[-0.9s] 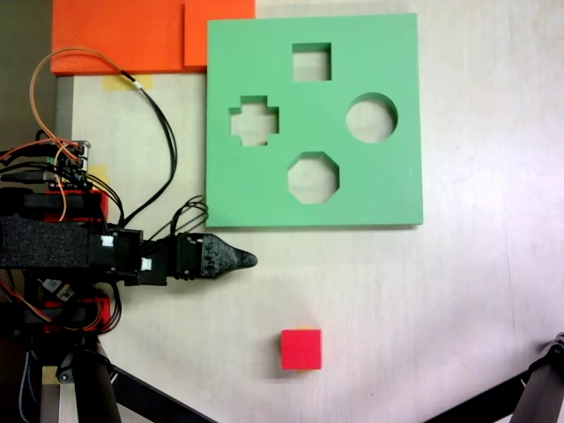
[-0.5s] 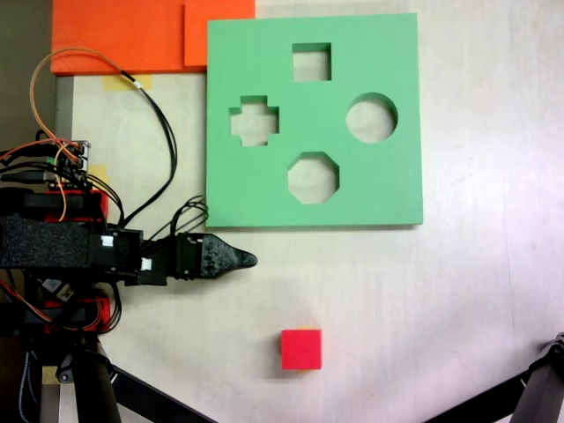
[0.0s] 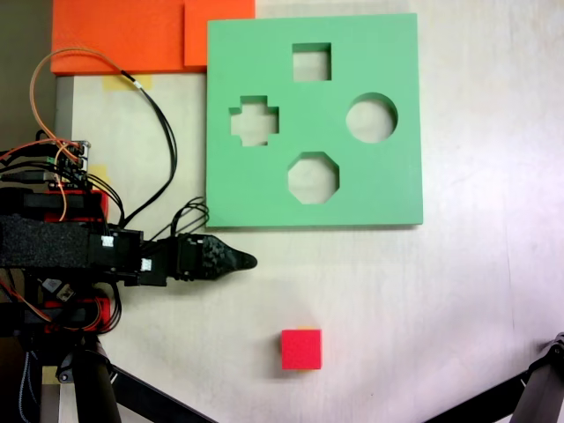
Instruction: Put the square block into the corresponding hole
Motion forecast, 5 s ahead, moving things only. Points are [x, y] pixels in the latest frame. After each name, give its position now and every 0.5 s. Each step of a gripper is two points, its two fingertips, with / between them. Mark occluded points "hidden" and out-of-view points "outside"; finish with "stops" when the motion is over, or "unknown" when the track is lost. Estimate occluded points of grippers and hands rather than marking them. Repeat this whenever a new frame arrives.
red square block: [301, 349] [301, 349] [301, 349] [301, 349] [301, 349] [299, 342] [294, 331] [289, 320] [293, 228] [298, 136] [297, 78]
black robot gripper: [255, 261]/[256, 262] [229, 286]/[221, 332] [214, 275]/[208, 323] [268, 308]/[258, 368] [294, 321]/[288, 382] [300, 319]/[295, 375] [295, 310]/[291, 358] [291, 301]/[287, 341] [294, 209]/[291, 248] [297, 117]/[294, 155] [295, 59]/[293, 96]

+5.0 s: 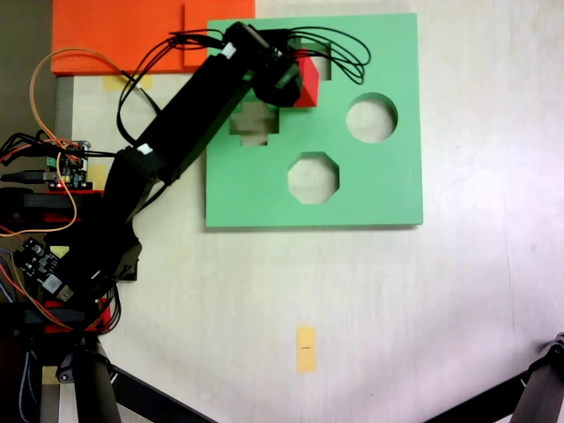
red square block: [297, 78] [304, 63] [311, 54] stops
black robot gripper: [295, 59]/[293, 96] [302, 45]/[299, 83] [308, 36]/[304, 73] [308, 36]/[303, 73] [311, 37]/[311, 84] [311, 70]/[316, 123] [305, 151]/[316, 204] [300, 233]/[316, 286] [286, 260]/[297, 287] [269, 266]/[271, 267] [256, 257]/[258, 257]

